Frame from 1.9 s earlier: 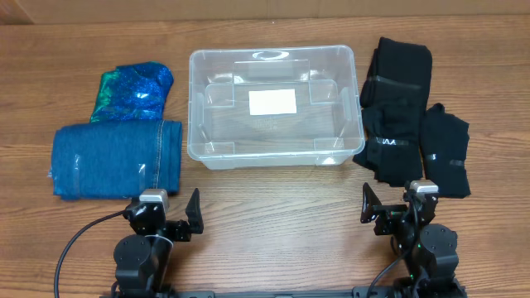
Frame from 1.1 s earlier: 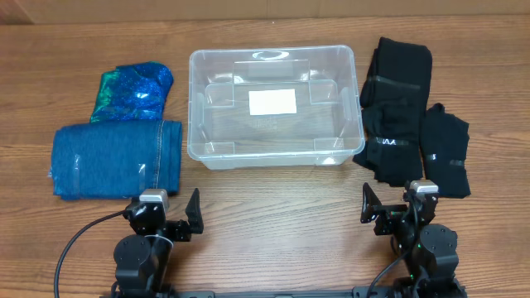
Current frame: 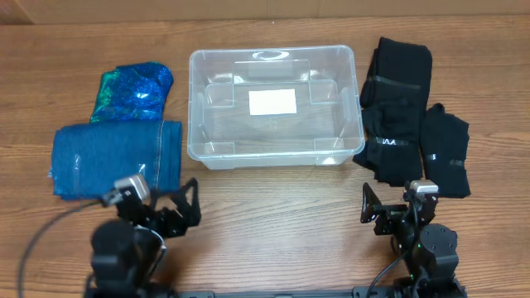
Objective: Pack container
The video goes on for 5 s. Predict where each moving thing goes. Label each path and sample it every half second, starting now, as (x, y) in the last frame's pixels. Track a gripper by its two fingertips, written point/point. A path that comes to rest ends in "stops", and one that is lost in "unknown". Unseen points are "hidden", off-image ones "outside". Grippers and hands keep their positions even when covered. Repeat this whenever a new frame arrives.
folded blue jeans: (117, 159) (117, 159) (117, 159) (119, 158) (101, 134) (215, 109) (282, 98) (279, 108) (277, 114) stops
blue-green sequined garment: (132, 113) (132, 113) (132, 113) (134, 112) (142, 111) (140, 112) (139, 113) (139, 113) (146, 111) (157, 114) (213, 96)
left gripper: (195, 179)/(139, 177) (118, 151)/(99, 121) (61, 150)/(31, 139) (84, 148)/(71, 149) (58, 113)/(50, 119) (181, 90)/(182, 85) (226, 81)/(227, 68) (152, 95)/(141, 77) (118, 105)/(105, 91) (137, 111)/(132, 106) (197, 77)/(199, 66)

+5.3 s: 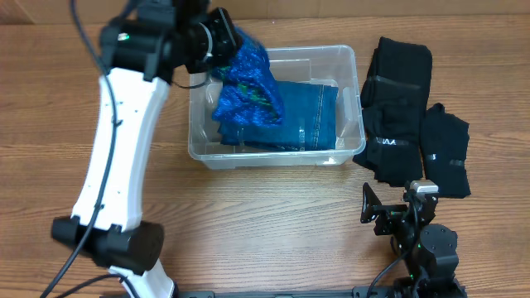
blue-green sequined garment: (247, 84) (240, 100) (235, 110) stops
small black taped garment: (391, 144) (391, 144) (391, 144) (391, 144) (391, 144) (391, 144) (391, 144) (391, 144) (389, 136) (366, 113) (287, 114)
left gripper: (234, 56)/(238, 41) (232, 75)/(237, 64) (237, 83)/(243, 73) (243, 91)/(253, 82) (234, 98)/(246, 92) (203, 98)/(207, 79) (168, 96)/(162, 61) (139, 94)/(126, 46) stops
right gripper: (365, 183)/(409, 183) (365, 183)/(409, 183) (365, 183)/(409, 183) (365, 183)/(409, 183) (338, 201)/(370, 186) (353, 188)/(373, 171) (379, 164)/(388, 150) (400, 145)/(400, 134) (397, 138)/(397, 129) (380, 120)/(380, 110) (316, 117)/(315, 101)

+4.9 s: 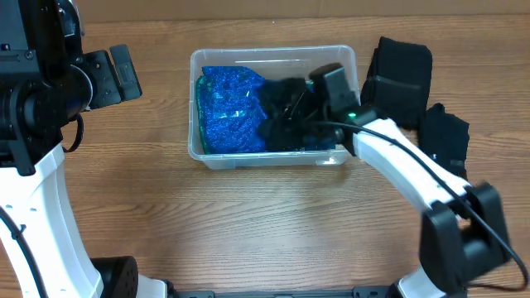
narrow black taped garment: (446, 151) (446, 151) (446, 151) (409, 114) (346, 103) (320, 112) stops
large folded black garment: (397, 83) (397, 83) (397, 83) (397, 83) (397, 83) (397, 83) (397, 83) (394, 81) (374, 71) (355, 62) (298, 83)
right gripper: (291, 114)/(290, 104) (412, 126)/(416, 88) (454, 154)/(447, 139) (417, 122)/(415, 113) (353, 102)/(351, 92) (341, 94)/(339, 82) (368, 81)/(365, 63) (388, 69)/(385, 49) (380, 69)/(378, 52) (372, 68)/(372, 55) (312, 84)/(313, 72)

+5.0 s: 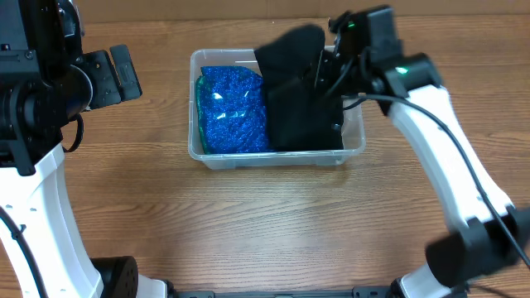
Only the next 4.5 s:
large folded black garment: (297, 82) (304, 100) (306, 104) stops
left gripper: (139, 94)/(126, 46) (139, 94)/(126, 46) (139, 94)/(126, 46) (139, 94)/(126, 46) (139, 94)/(126, 46) (139, 95)/(125, 46) (154, 131)/(119, 104) (180, 189)/(113, 197) (190, 196)/(133, 201) (190, 196)/(133, 201)
right gripper: (311, 83)/(311, 73) (327, 99)/(331, 66) (358, 151)/(344, 104) (374, 174)/(406, 156) (366, 188)/(411, 182) (362, 192)/(405, 187) stops

